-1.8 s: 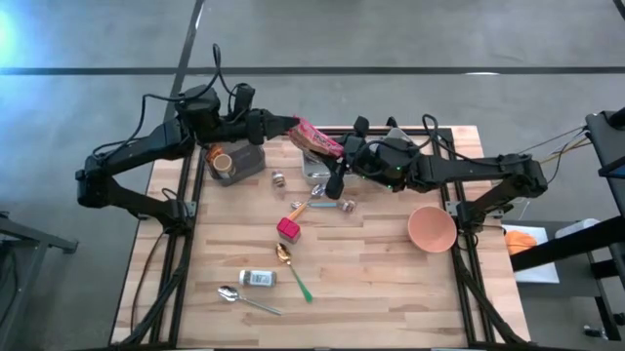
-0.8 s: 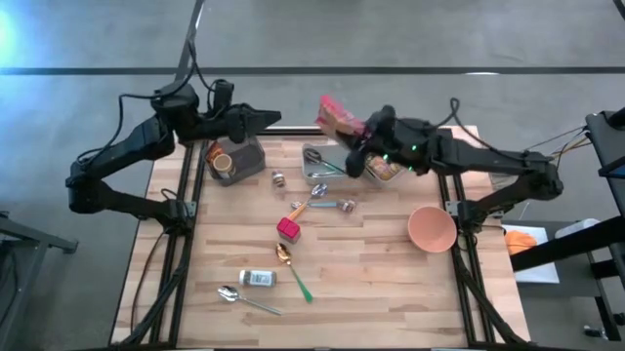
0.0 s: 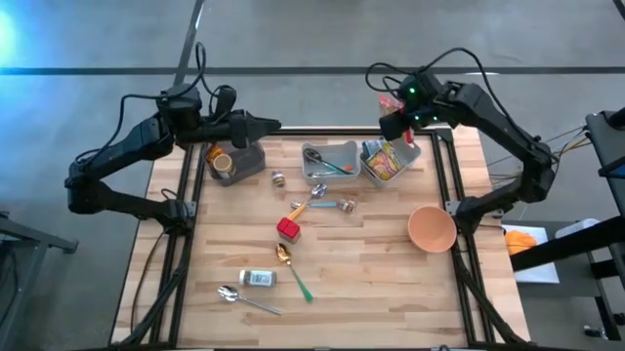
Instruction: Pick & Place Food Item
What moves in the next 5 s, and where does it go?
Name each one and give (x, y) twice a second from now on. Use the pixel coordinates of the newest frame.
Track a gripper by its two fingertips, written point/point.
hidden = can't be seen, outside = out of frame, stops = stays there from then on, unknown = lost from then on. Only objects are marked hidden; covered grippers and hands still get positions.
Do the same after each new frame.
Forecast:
pink snack packet: (395, 118) (405, 126) (407, 134) (404, 141) (402, 145) stops
robot's left gripper: (279, 122)/(281, 125) (278, 126)/(281, 129) (278, 127)/(281, 131) (277, 129)/(281, 132) (277, 131)/(281, 134) (277, 131)/(281, 134) (277, 131)/(281, 134) (277, 132)/(280, 135) (276, 135)/(280, 139) (272, 143)/(277, 149) (271, 146)/(276, 153)
robot's right gripper: (390, 123)/(397, 120) (401, 129)/(407, 126) (402, 138)/(407, 134) (400, 146)/(405, 142) (398, 153)/(404, 147) (396, 153)/(403, 146) (395, 151)/(401, 144) (398, 145)/(405, 139) (397, 142)/(404, 136) (381, 167)/(385, 158) (361, 189)/(365, 180)

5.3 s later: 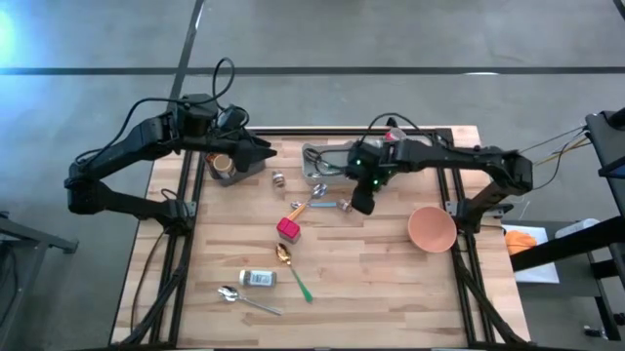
robot's right gripper: (352, 202)/(356, 193) (348, 208)/(352, 199) (349, 207)/(353, 198) (344, 211)/(348, 201) (344, 213)/(348, 203) (345, 215)/(348, 205) (346, 217)/(349, 207) (341, 215)/(344, 205) (342, 219)/(346, 204) (342, 229)/(344, 209) (339, 231)/(343, 211)

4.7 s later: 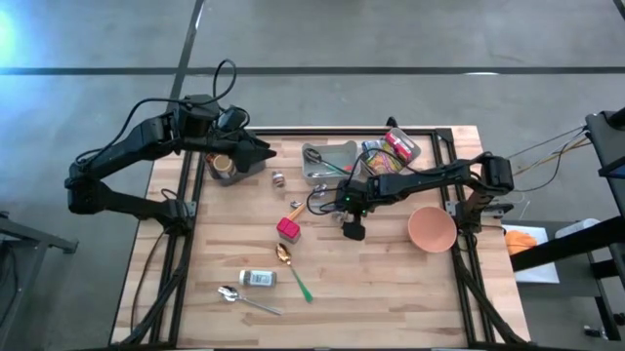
small glass spice shaker: (341, 215) (340, 214) (340, 214) (337, 203) (324, 179) (318, 165) (316, 161) (316, 161) hidden hidden hidden
robot's left gripper: (270, 146)/(276, 154) (269, 147)/(275, 154) (269, 147)/(275, 154) (278, 156)/(288, 157) (295, 163)/(306, 163) (308, 170)/(318, 170) (312, 169)/(320, 169) (313, 170)/(318, 171) (313, 165)/(318, 166) (281, 147)/(288, 148) (247, 135)/(257, 136)
robot's right gripper: (342, 229)/(344, 209) (340, 231)/(344, 212) (341, 224)/(343, 215) (333, 212)/(335, 201) (320, 185)/(323, 173) (317, 177)/(321, 165) (315, 175)/(319, 163) (315, 177)/(318, 164) (314, 185)/(321, 162) (320, 187)/(329, 160) (322, 188)/(331, 162)

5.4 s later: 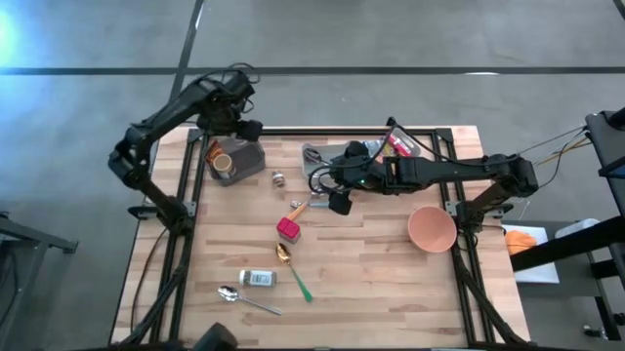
small glass spice shaker: hidden (243, 151) (240, 160) (238, 169) (239, 171) (239, 172) (239, 172) (240, 173) (240, 173) hidden hidden
robot's left gripper: (232, 136)/(242, 139) (238, 146)/(246, 151) (236, 160)/(243, 166) (232, 170)/(240, 175) (234, 170)/(245, 177) (233, 169)/(244, 176) (233, 163)/(244, 171) (235, 154)/(246, 161) (268, 178)/(268, 193) (290, 207)/(284, 222) (291, 214)/(284, 228)
robot's right gripper: (321, 188)/(331, 162) (322, 190)/(332, 164) (324, 191)/(333, 165) (324, 191)/(333, 165) (324, 191)/(333, 165) (324, 191)/(333, 165) (324, 191)/(333, 165) (323, 192)/(333, 166) (325, 201)/(331, 175) (330, 202)/(336, 176) (349, 186)/(359, 160)

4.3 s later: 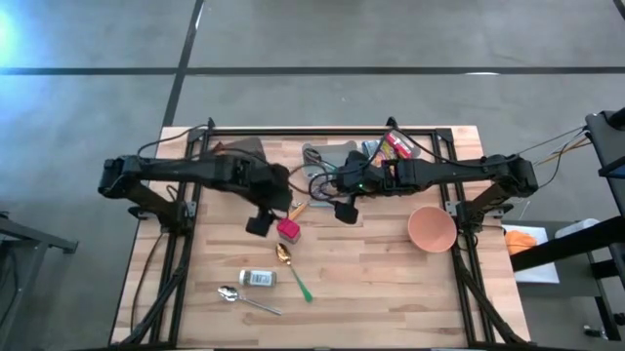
red-lidded spice container: (289, 230) (289, 230) (289, 230) (289, 230) (289, 230) (289, 229) (286, 220) (276, 181) (255, 161) (231, 146) (232, 148)
robot's left gripper: (287, 201)/(282, 217) (291, 211)/(285, 226) (294, 215)/(287, 229) (294, 215)/(282, 236) (294, 220)/(282, 238) (292, 224)/(285, 235) (283, 220)/(278, 232) (275, 180)/(277, 193) (232, 144)/(244, 148) (227, 141)/(239, 143) (225, 143)/(238, 141)
robot's right gripper: (328, 202)/(334, 176) (338, 196)/(345, 170) (364, 175)/(376, 148) (368, 173)/(380, 147) (368, 174)/(380, 148) (369, 175)/(381, 149) (369, 175)/(381, 150) (369, 176)/(381, 150) (369, 178)/(380, 152) (369, 179)/(380, 153) (368, 183)/(379, 158)

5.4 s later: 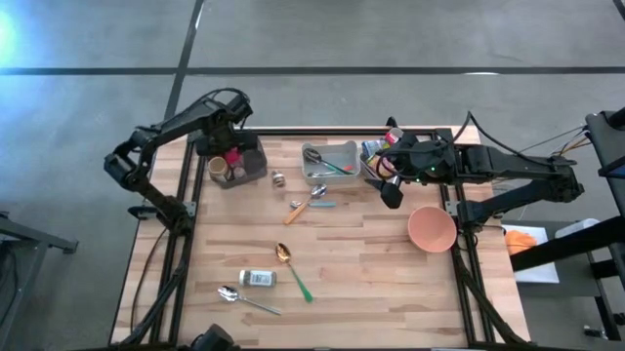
robot's left gripper: (226, 155)/(239, 154) (225, 153)/(237, 151) (224, 159)/(236, 157) (225, 159)/(237, 157) (225, 161)/(237, 159) (226, 162)/(238, 161) (222, 164)/(243, 162) (226, 147)/(247, 145) (244, 145)/(263, 151) (268, 190)/(269, 212) (270, 232)/(259, 257)

